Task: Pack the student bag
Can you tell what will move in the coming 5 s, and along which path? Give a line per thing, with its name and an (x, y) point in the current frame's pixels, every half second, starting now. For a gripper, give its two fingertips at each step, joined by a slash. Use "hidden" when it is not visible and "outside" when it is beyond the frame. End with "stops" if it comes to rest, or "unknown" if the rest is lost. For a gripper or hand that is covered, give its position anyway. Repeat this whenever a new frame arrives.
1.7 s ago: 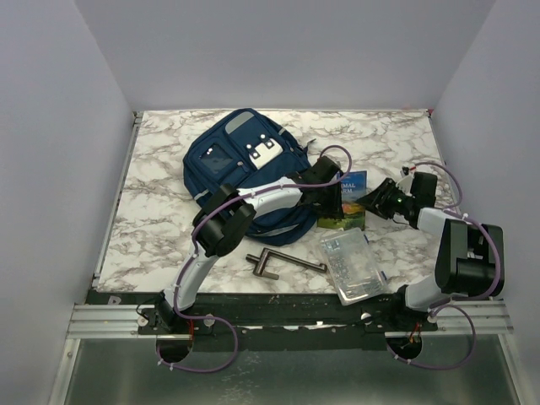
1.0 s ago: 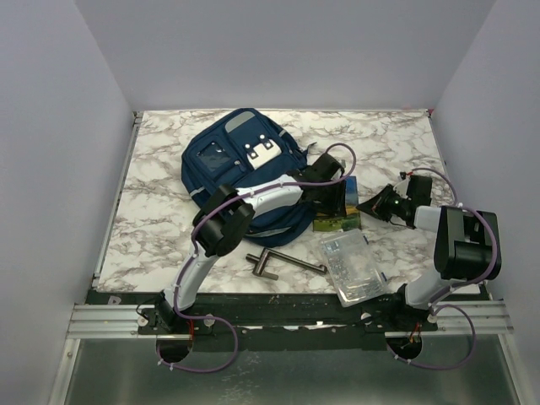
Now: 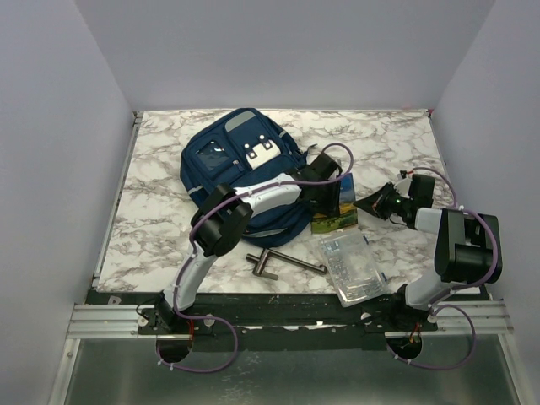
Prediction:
Animal Farm book: (334, 203) (334, 204) (333, 205) (340, 196) (348, 180) (348, 162) (341, 165) (313, 170) (299, 201) (300, 225) (330, 214)
robot's left gripper: (330, 214)/(338, 214) (335, 215)/(339, 215) (334, 212)/(344, 212) (319, 166)/(332, 166) (291, 183)/(303, 176) (309, 179)/(312, 164) (329, 177)/(329, 175) (305, 183)/(305, 183) (285, 221)/(286, 221) (284, 235)/(284, 235) (272, 214)/(277, 224)
robot's right gripper: (355, 204)/(355, 204) (352, 212)/(354, 215) (352, 214)/(352, 214) (355, 202)/(355, 202) (366, 173)/(366, 173) (367, 162)/(367, 162) (361, 171)/(361, 171) (350, 172)/(362, 177) (320, 155)/(334, 143) (305, 216)/(305, 206) (309, 209)/(309, 209)

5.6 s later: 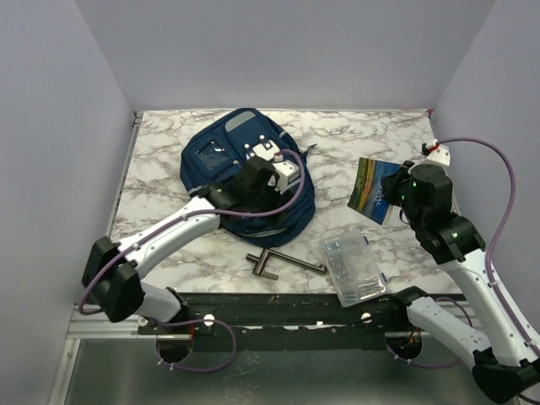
Animal Farm book: (375, 191) (372, 197) (358, 204) (326, 212) (305, 216) hidden hidden hidden hidden hidden hidden
robot's left gripper: (270, 205)/(284, 216) (288, 213)/(299, 223) (291, 222)/(291, 222) (281, 184)/(281, 184) (280, 179)/(280, 179) (277, 172)/(277, 172) (272, 168)/(272, 168) stops
robot's right gripper: (386, 178)/(387, 179) (384, 186)/(385, 187) (377, 190)/(378, 191) (346, 201)/(347, 202) (315, 195)/(315, 195) (285, 179)/(285, 179) (261, 153)/(263, 158) (253, 169)/(265, 184) (257, 190)/(259, 192) (253, 161)/(259, 168) (259, 173)/(271, 185)

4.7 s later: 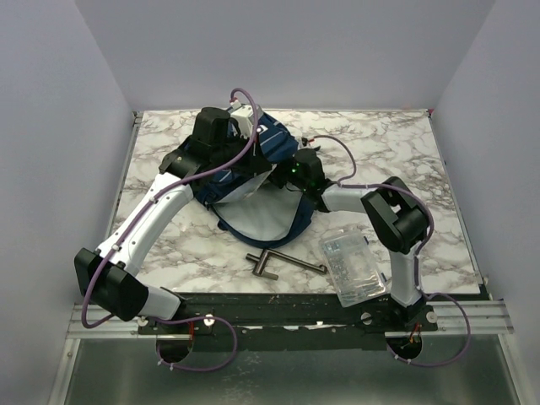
navy blue backpack: (249, 175) (248, 175) (248, 175) (248, 176) (247, 175) (247, 168) (246, 161) (250, 153) stops
robot's left gripper: (272, 166)/(272, 166) (274, 168)/(274, 168) (282, 187)/(282, 187) (237, 194)/(256, 191) (189, 218)/(198, 202) (194, 227)/(201, 211) (214, 217)/(220, 210) (213, 213)/(222, 207) (224, 207)/(230, 204) (227, 203)/(231, 201) (231, 207)/(231, 207)
robot's right gripper: (253, 161)/(262, 172) (270, 187)/(283, 197) (302, 197)/(322, 202) (296, 219)/(314, 227) (279, 218)/(293, 232) (285, 214)/(285, 214) (291, 180)/(291, 180) (302, 155)/(302, 155) (301, 151)/(301, 151) (301, 151)/(301, 151) (304, 159)/(304, 159)

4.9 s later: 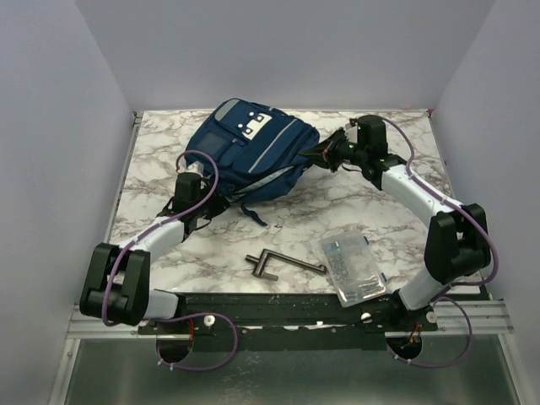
navy blue backpack: (251, 151) (252, 150) (253, 148) (252, 141) (252, 140) (252, 140) (251, 149) (250, 159) (249, 164) stops
robot's left gripper: (229, 204)/(229, 204) (252, 216)/(254, 215) (217, 197)/(224, 189) (229, 198)/(236, 193) (237, 189)/(243, 187) (240, 186)/(241, 185) (238, 196)/(239, 196) (259, 219)/(261, 219) (266, 229)/(267, 229) (266, 234)/(267, 234) (266, 239)/(271, 237)
robot's right gripper: (302, 154)/(302, 154) (299, 163)/(299, 163) (302, 140)/(302, 140) (298, 114)/(298, 114) (298, 111)/(298, 111) (298, 111)/(298, 111) (303, 129)/(303, 129) (286, 174)/(286, 174) (295, 198)/(308, 200) (273, 228)/(284, 235) (264, 220)/(271, 230)

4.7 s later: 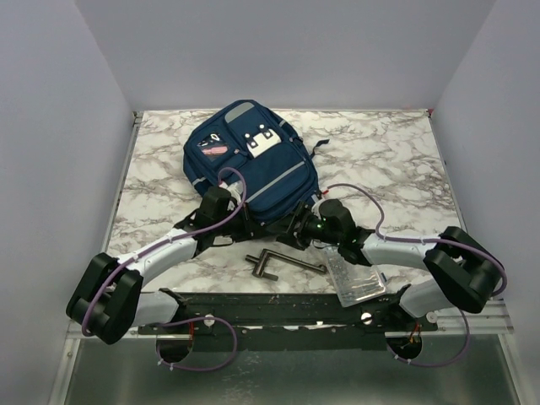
navy blue backpack: (250, 165) (250, 165) (251, 165) (251, 165) (251, 165) (251, 166) (252, 170) (252, 172) (251, 173) stops
robot's left gripper: (267, 235)/(268, 234) (262, 237)/(272, 236) (233, 225)/(243, 218) (232, 231)/(238, 219) (233, 234)/(239, 221) (238, 232)/(245, 217) (246, 219)/(246, 219) (225, 218)/(225, 218) (228, 198)/(240, 197) (280, 223)/(287, 243) (287, 220)/(292, 236)
robot's right gripper: (268, 228)/(276, 238) (263, 221)/(271, 231) (247, 234)/(261, 237) (254, 231)/(267, 235) (261, 229)/(261, 229) (262, 236)/(262, 236) (278, 239)/(278, 239) (307, 222)/(307, 222) (305, 218)/(305, 218) (299, 220)/(299, 220) (300, 221)/(300, 221)

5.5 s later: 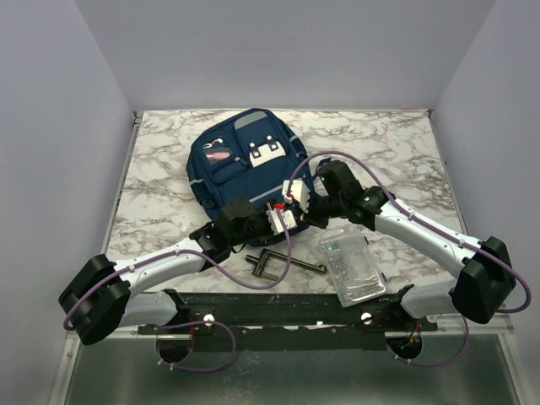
navy blue backpack: (249, 175) (246, 173) (243, 175) (241, 176) (241, 169) (241, 159) (239, 152) (238, 145) (223, 147) (217, 149) (215, 148)
robot's left gripper: (286, 212)/(291, 227) (275, 220)/(275, 220) (247, 217)/(247, 217) (226, 214)/(226, 214) (225, 213)/(225, 213) (225, 133)/(225, 133) (248, 65)/(248, 65) (235, 55)/(235, 55) (177, 87)/(177, 87) (185, 92)/(187, 92) (170, 92)/(200, 93)
robot's right gripper: (298, 221)/(298, 221) (295, 217)/(295, 217) (291, 209)/(291, 209) (304, 195)/(304, 195) (302, 188)/(306, 180) (308, 169)/(320, 158) (277, 177)/(287, 172) (252, 143)/(264, 142) (248, 155)/(262, 153) (244, 152)/(262, 150) (251, 151)/(271, 147)

